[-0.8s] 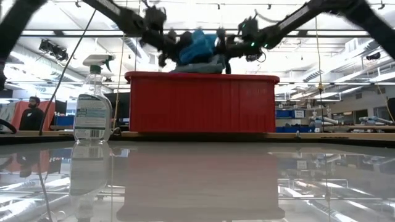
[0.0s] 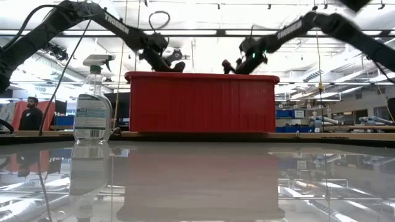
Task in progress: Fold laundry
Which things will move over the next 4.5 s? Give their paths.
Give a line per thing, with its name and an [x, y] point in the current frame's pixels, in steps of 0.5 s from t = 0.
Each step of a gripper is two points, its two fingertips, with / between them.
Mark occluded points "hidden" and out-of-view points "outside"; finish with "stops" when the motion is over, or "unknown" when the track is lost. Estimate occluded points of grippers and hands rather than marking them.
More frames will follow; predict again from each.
robot's left gripper: [175, 87]/[184, 84] [176, 47]/[181, 41] [163, 22]/[165, 14] [138, 38]/[137, 32] [115, 33]/[114, 32] [101, 40]/[101, 40] [103, 53]/[103, 53] [103, 59]/[103, 59] stops
robot's right gripper: [219, 84]/[229, 94] [223, 33]/[227, 40] outside outside [287, 17]/[287, 17] [300, 42]/[300, 43] [308, 45]/[307, 45] [308, 61]/[306, 63] stops

